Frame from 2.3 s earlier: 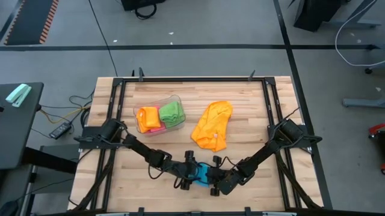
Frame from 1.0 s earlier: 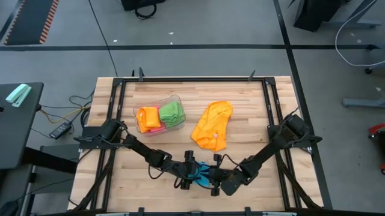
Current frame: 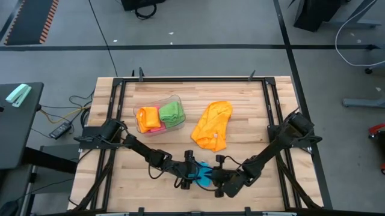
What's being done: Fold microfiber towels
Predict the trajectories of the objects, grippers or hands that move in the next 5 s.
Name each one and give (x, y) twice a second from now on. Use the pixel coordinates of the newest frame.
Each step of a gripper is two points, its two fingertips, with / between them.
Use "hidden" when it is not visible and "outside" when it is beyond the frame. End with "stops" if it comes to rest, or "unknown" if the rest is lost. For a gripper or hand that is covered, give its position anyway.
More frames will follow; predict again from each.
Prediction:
robot's left gripper: (202, 166)/(201, 177) (202, 166)/(201, 177) (201, 166)/(201, 177) (201, 166)/(200, 177) (201, 166)/(200, 177) (201, 166)/(200, 177) (201, 166)/(200, 177) (201, 166)/(200, 177) (199, 174)/(196, 186) (199, 171)/(197, 182) (200, 165)/(199, 176)
robot's right gripper: (204, 175)/(204, 173) (205, 175)/(206, 173) (209, 177)/(209, 175) (210, 186)/(209, 183) (209, 191)/(205, 181) (210, 187)/(203, 179) (212, 179)/(205, 174) (210, 177)/(206, 173) (208, 175)/(207, 174) stops

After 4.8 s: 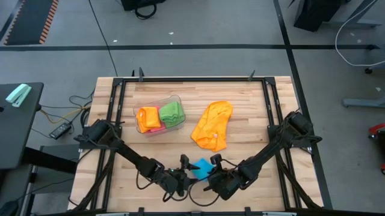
blue microfiber towel: (203, 170) (202, 168) (199, 160) (188, 143) (176, 126) (167, 113) (166, 108) stops
robot's left gripper: (200, 167)/(199, 179) (199, 163)/(198, 174) (185, 155)/(184, 166) (171, 148)/(171, 157) (165, 146)/(165, 154) (159, 141)/(159, 149) (156, 150)/(155, 155) stops
robot's right gripper: (208, 174)/(208, 173) (207, 173)/(207, 171) (204, 164)/(204, 163) (193, 147)/(193, 145) (181, 127)/(181, 126) (170, 119)/(170, 117) (172, 106)/(172, 105) (176, 113)/(176, 112) (175, 117)/(173, 114) (174, 118)/(173, 113) (173, 120)/(171, 115)

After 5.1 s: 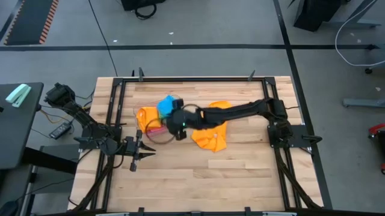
blue microfiber towel: (168, 107) (169, 107) (168, 108) (170, 110) (172, 111) stops
robot's right gripper: (169, 120)/(168, 114) (158, 107)/(158, 100) (160, 104)/(161, 98) (164, 111)/(165, 106) (168, 114)/(169, 110) (168, 114)/(169, 110) (161, 110)/(162, 106) (170, 118)/(171, 114) (171, 118)/(173, 115) (165, 113)/(166, 109) (164, 112)/(165, 108)

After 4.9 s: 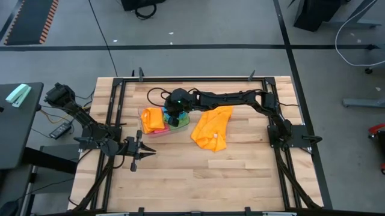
robot's left gripper: (156, 152)/(156, 154) (156, 152)/(156, 154) (156, 153)/(156, 153) (159, 145)/(159, 146) stops
robot's right gripper: (164, 112)/(165, 108) (164, 112)/(165, 108) (175, 139)/(174, 134) (188, 158)/(187, 155) (201, 156)/(200, 152) (202, 144)/(203, 140) (203, 144)/(204, 140) (205, 148)/(205, 144) (205, 147)/(205, 143) (205, 148)/(205, 145) (209, 145)/(210, 144)

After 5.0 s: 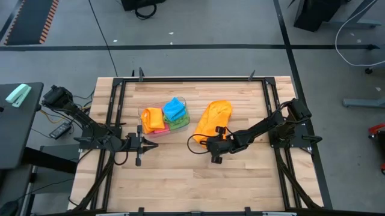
orange microfiber towel with tag: (213, 125) (213, 124) (213, 124) (213, 124) (213, 124) (213, 124) (213, 124) (213, 124) (213, 124) (211, 126) (207, 132)
robot's right gripper: (209, 145)/(210, 144) (202, 143)/(202, 141) (203, 145)/(204, 139) (203, 144)/(205, 137) (209, 135)/(212, 129) (209, 135)/(212, 129) (205, 139)/(207, 133) (205, 137)/(207, 131) stops

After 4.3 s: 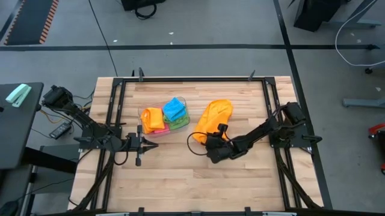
orange microfiber towel with tag: (213, 124) (209, 130) (205, 136) (202, 141) (203, 142) (202, 143) (199, 141) (202, 132) (211, 124) (215, 128) (217, 134)
robot's right gripper: (207, 134)/(207, 132) (207, 134)/(207, 133) (204, 143)/(204, 141) (207, 143)/(207, 142) (203, 146)/(204, 145) (203, 145)/(204, 144) (203, 134)/(203, 133) (209, 121)/(210, 120) (218, 113)/(219, 111) (220, 117)/(221, 115) (228, 126)/(228, 124)

